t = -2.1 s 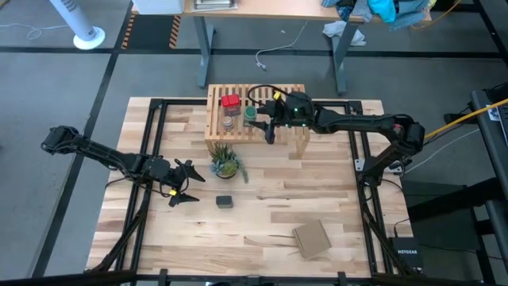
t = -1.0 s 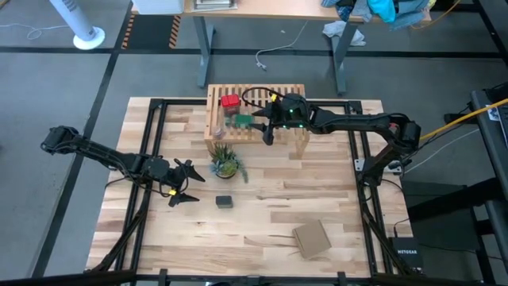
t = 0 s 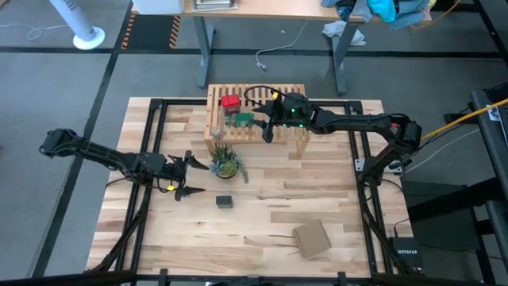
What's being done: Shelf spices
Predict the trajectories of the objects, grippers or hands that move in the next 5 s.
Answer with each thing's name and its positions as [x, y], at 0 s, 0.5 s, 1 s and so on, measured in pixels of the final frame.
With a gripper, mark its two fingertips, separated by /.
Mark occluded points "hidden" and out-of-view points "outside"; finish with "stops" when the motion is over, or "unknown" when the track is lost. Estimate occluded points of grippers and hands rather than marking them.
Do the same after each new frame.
small silver-lidded shaker: [217, 133] [217, 133] [217, 133] [217, 133] [217, 131] [217, 123] stops
robot's left gripper: [209, 170]/[205, 190] [212, 157]/[209, 177] [212, 149]/[209, 169] [215, 148]/[211, 168] [224, 143]/[221, 163] [221, 133]/[221, 152] [220, 130]/[220, 149] [223, 137]/[221, 157] [224, 144]/[221, 164] [225, 147]/[220, 167] [225, 148]/[220, 168]

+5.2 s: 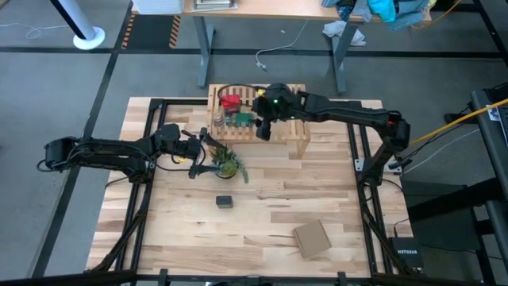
green spice bottle: [240, 120] [240, 118] [240, 118] [245, 116] [233, 120] stops
small silver-lidded shaker: [217, 120] [218, 120] [218, 120] [213, 120] [204, 121] stops
robot's left gripper: [225, 148]/[220, 168] [224, 149]/[220, 169] [225, 149]/[220, 169] [224, 148]/[220, 169] [225, 148]/[220, 169] [225, 149]/[220, 169] [217, 156]/[211, 177] [194, 135]/[198, 156] [184, 120]/[194, 139] [191, 120]/[199, 139] [194, 120]/[201, 139]
robot's right gripper: [249, 120]/[252, 110] [249, 121]/[252, 110] [251, 126]/[253, 116] [258, 132]/[260, 123] stops

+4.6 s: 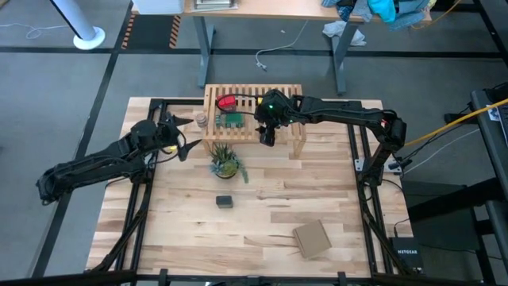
robot's left gripper: [193, 121]/[201, 140] [194, 120]/[201, 139] [194, 121]/[201, 138] [195, 124]/[199, 134] [195, 124]/[196, 126] [196, 123]/[196, 123] [204, 125]/[204, 125] stops
robot's right gripper: [256, 130]/[258, 121] [256, 130]/[258, 121] [256, 130]/[258, 121] [256, 130]/[258, 121] [256, 130]/[258, 121] [256, 130]/[258, 121] [253, 129]/[255, 119] [247, 122]/[249, 112] [243, 119]/[245, 109] [243, 116]/[243, 115] [238, 119]/[239, 119]

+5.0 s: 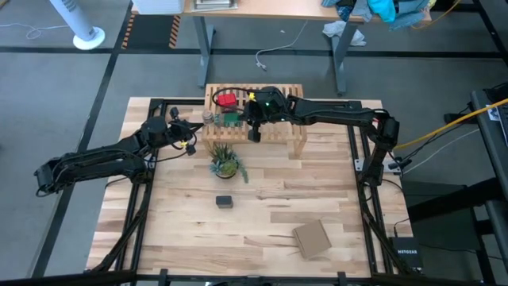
robot's left gripper: [203, 125]/[203, 125] [203, 125]/[203, 125] [203, 125]/[203, 125] [203, 124]/[203, 125] [203, 124]/[203, 125] [203, 124]/[203, 125] [204, 125]/[204, 126] [199, 124]/[199, 124] [194, 136]/[194, 137] [195, 176]/[194, 178] [196, 195]/[195, 199]
robot's right gripper: [238, 119]/[239, 119] [240, 121]/[240, 121] [242, 122]/[242, 122] [249, 125]/[249, 125] [249, 125]/[249, 125] [243, 115]/[243, 115] [238, 116]/[238, 116] [238, 118]/[238, 117] [241, 133]/[241, 132] [241, 162]/[240, 156] [240, 186]/[239, 175]

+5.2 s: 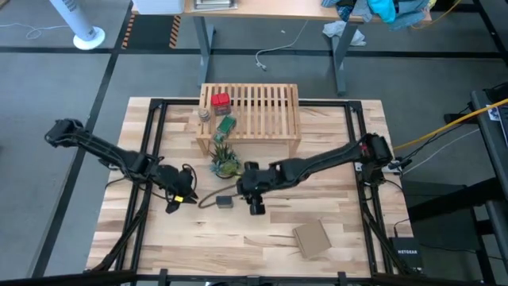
black spice tin: [225, 202] [225, 202] [225, 202] [225, 202] [224, 203] [224, 202] [225, 195] [238, 166] [255, 133] [260, 118] [265, 118]
robot's left gripper: [197, 198]/[196, 202] [196, 203]/[195, 207] [200, 202]/[199, 206] [209, 204]/[208, 209] [214, 204]/[213, 208] [212, 202]/[212, 207] [212, 197]/[211, 201] [208, 191]/[208, 195] [208, 190]/[208, 195] [209, 190]/[209, 194] [214, 177]/[214, 178]
robot's right gripper: [240, 196]/[239, 186] [235, 208]/[235, 198] [231, 206]/[231, 197] [226, 206]/[227, 196] [226, 209]/[226, 200] [225, 208]/[225, 201] [227, 199]/[228, 192] [239, 173]/[240, 166] [256, 140]/[258, 132] [262, 123]/[263, 116] [266, 123]/[267, 116]

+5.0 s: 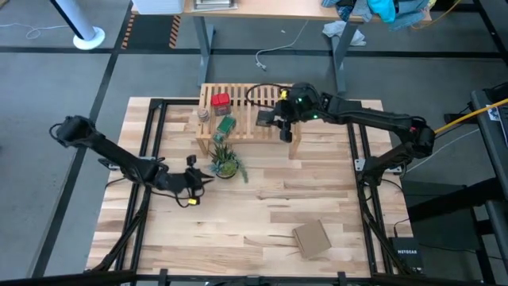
black spice tin: [264, 118] [269, 106] stops
robot's left gripper: [214, 179]/[215, 180] [204, 159]/[204, 159] [196, 159]/[196, 159] stops
robot's right gripper: [266, 124]/[267, 117] [271, 111]/[271, 105] [271, 114]/[272, 108] [271, 113]/[271, 106] [271, 111]/[272, 104] [271, 111]/[272, 105] [271, 111]/[272, 105] [271, 110]/[273, 104] [271, 113]/[273, 102] [272, 106]/[275, 94] [270, 110]/[272, 99]

